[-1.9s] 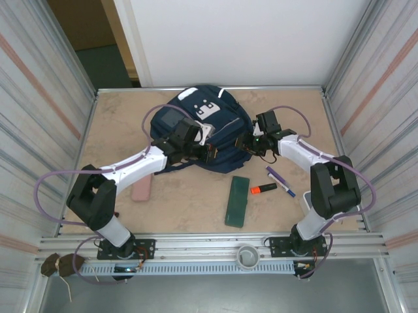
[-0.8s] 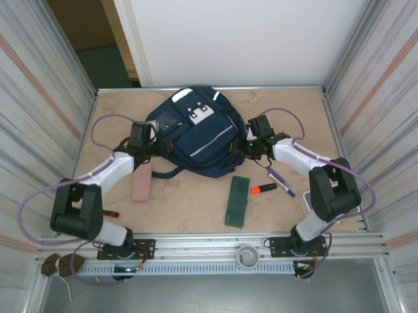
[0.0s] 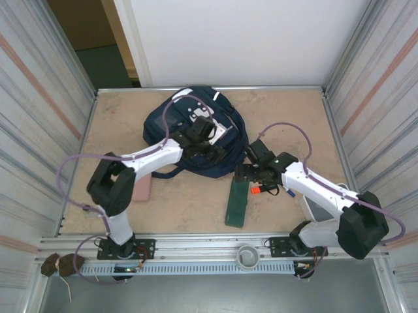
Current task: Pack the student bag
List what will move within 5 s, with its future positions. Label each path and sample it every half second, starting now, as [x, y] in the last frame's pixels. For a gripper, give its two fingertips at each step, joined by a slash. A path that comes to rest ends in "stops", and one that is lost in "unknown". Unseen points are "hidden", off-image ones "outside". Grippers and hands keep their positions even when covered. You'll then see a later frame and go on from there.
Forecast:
dark green case: [237, 202] [237, 202] [237, 202] [238, 200] [237, 180] [227, 144] [210, 138] [200, 137] [194, 134] stops
robot's left gripper: [208, 141]/[221, 152] [214, 144]/[216, 145] [204, 124]/[206, 125] [205, 124]/[206, 125] [198, 116]/[199, 117] [194, 107]/[194, 107] [196, 103]/[197, 103] [195, 102]/[196, 102] [197, 106]/[198, 106] [198, 104]/[198, 104] [201, 113]/[201, 113]
robot's right gripper: [241, 176]/[264, 176] [236, 184]/[259, 184] [229, 199]/[252, 201] [233, 206]/[249, 209] [225, 189]/[241, 188] [226, 151]/[239, 145] [201, 146]/[212, 137] [207, 156]/[222, 145] [201, 145]/[211, 139] [201, 144]/[217, 138] [185, 167]/[202, 160]

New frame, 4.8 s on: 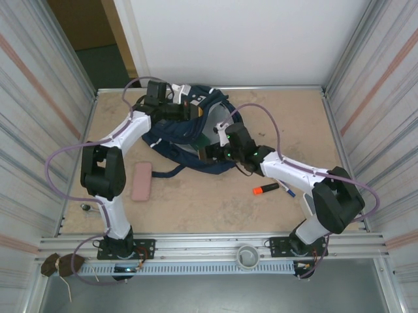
pink case: [142, 181] [142, 181] [142, 181] [142, 181] [155, 181] [157, 180] [185, 167] [220, 143] [214, 125] [211, 126] [210, 125]
robot's right gripper: [201, 151]/[218, 145] [149, 189]/[169, 180] [134, 187]/[155, 178] [134, 186]/[155, 177] [154, 193]/[173, 183] [156, 190]/[169, 183] [184, 187]/[197, 178] [226, 151]/[241, 148] [208, 134]/[223, 131] [214, 142]/[227, 140] [214, 150]/[223, 149]

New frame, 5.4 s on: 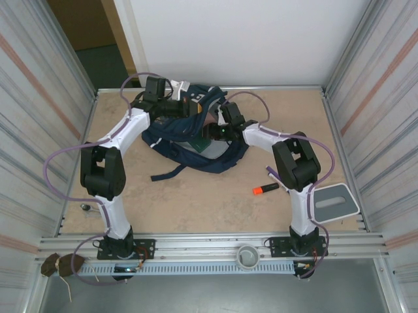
navy blue backpack: [195, 129] [197, 128] [197, 128] [197, 128] [199, 125] [202, 131] [203, 134] stops
robot's left gripper: [201, 110]/[201, 110] [205, 118]/[207, 118] [172, 128]/[184, 127] [158, 138]/[167, 132] [170, 137]/[173, 135] [173, 145]/[174, 145] [175, 150]/[175, 149] [174, 150]/[175, 149] [174, 150]/[175, 149] [175, 150]/[175, 149] [171, 149]/[171, 149]
robot's right gripper: [205, 133]/[214, 134] [217, 134]/[229, 135] [227, 142]/[244, 143] [228, 148]/[238, 148] [238, 138]/[248, 136] [203, 149]/[220, 144] [181, 165]/[199, 161] [185, 163]/[197, 161] [189, 163]/[194, 162] [192, 164]/[193, 164] [203, 171]/[204, 171]

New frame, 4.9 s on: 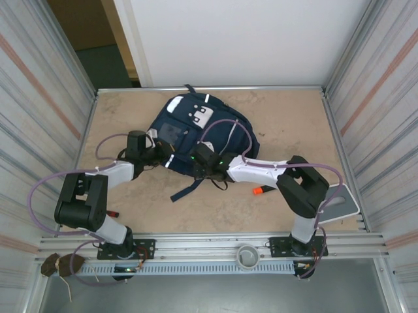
navy blue backpack: [203, 135] [197, 136] [192, 137] [189, 137] [189, 136] [186, 135] [185, 135] stops
robot's left gripper: [173, 150]/[173, 149] [160, 148]/[161, 148] [159, 154]/[168, 148] [181, 166]/[191, 161] [186, 161]/[191, 158] [178, 156]/[179, 156] [164, 156]/[172, 153] [175, 147]/[186, 156] [195, 157]/[199, 169] [193, 156]/[193, 157] [188, 152]/[194, 166]
robot's right gripper: [200, 168]/[200, 168] [214, 172]/[214, 172] [203, 168]/[203, 167] [199, 167]/[200, 167] [199, 166]/[200, 166] [209, 165]/[209, 165] [208, 164]/[208, 164] [210, 157]/[210, 157] [209, 156]/[209, 156] [212, 155]/[212, 155] [212, 153]/[212, 153]

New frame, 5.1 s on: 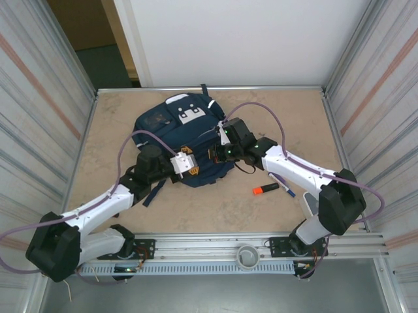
navy blue backpack: [184, 139] [184, 140] [183, 142] [182, 143] [182, 145] [182, 146] stops
robot's left gripper: [192, 153]/[197, 167] [198, 155]/[199, 159] [189, 154]/[190, 156] [196, 151]/[201, 163] [201, 156]/[202, 158] [192, 152]/[196, 161] [205, 152]/[207, 161] [197, 155]/[197, 157] [200, 155]/[205, 169] [199, 155]/[200, 156] [185, 154]/[188, 158]
robot's right gripper: [211, 153]/[211, 153] [208, 156]/[208, 156] [215, 151]/[215, 151] [214, 153]/[214, 153] [213, 155]/[213, 155] [219, 151]/[219, 151] [215, 154]/[215, 154] [218, 150]/[218, 150] [218, 150]/[219, 150] [217, 151]/[217, 151] [220, 145]/[220, 145]

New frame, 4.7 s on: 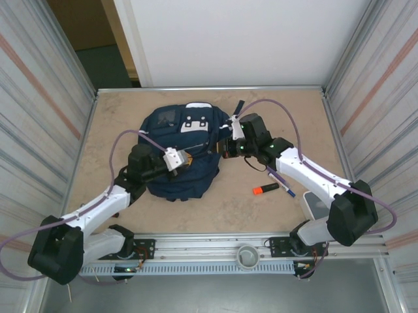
robot's left gripper: [191, 157]/[191, 158] [186, 154]/[187, 157] [193, 159]/[198, 173] [195, 164]/[196, 166] [188, 156]/[189, 157] [188, 156]/[189, 158] [188, 156]/[189, 158] [186, 158]/[187, 160] [186, 159]/[187, 160] [189, 160]/[190, 162] [167, 145]/[179, 153]
robot's right gripper: [218, 146]/[219, 146] [216, 147]/[219, 146] [221, 147]/[230, 146] [222, 150]/[231, 148] [206, 159]/[215, 151] [200, 158]/[205, 152] [206, 154]/[206, 153] [219, 144]/[219, 144] [227, 135]/[238, 136] [226, 134]/[227, 134] [225, 157]/[231, 157]

